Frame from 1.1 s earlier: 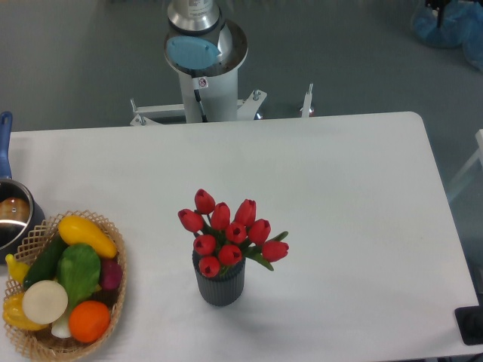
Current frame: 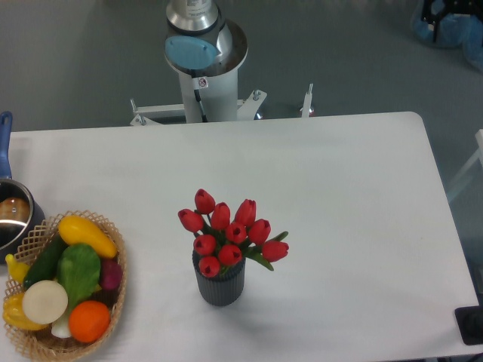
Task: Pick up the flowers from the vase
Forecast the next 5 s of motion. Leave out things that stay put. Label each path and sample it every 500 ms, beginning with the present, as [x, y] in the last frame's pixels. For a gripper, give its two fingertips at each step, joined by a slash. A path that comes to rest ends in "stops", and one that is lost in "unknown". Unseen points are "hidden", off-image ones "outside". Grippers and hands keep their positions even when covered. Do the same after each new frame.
gripper: outside/[438, 42] [481, 61]/[431, 62] [460, 104]/[410, 101] [414, 162]/[366, 149] [366, 198]/[323, 177] [321, 211]/[284, 186] [294, 218]/[257, 191] [273, 245]/[239, 215] [268, 247]/[232, 215] [258, 262]/[222, 228] [249, 265]/[214, 230]

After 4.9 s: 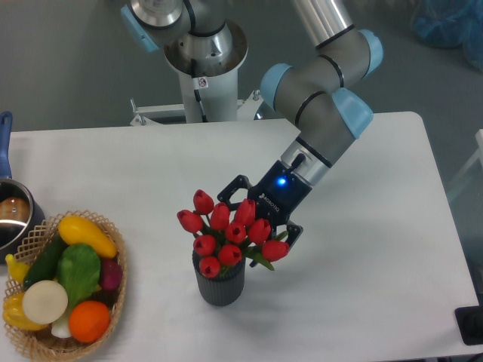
red tulip bouquet: [229, 238] [228, 241] [219, 250] [216, 248] [217, 246] [218, 236] [220, 219] [223, 202] [227, 184] [229, 164] [250, 145]
gripper: [249, 264]/[214, 230] [245, 264]/[214, 233] [235, 264]/[214, 242] [231, 262]/[215, 244] [227, 258]/[215, 245] [228, 248]/[216, 235] [228, 237]/[215, 223] [228, 221]/[214, 208] [241, 202]/[226, 189] [239, 186]/[223, 172] [247, 170]/[230, 157]

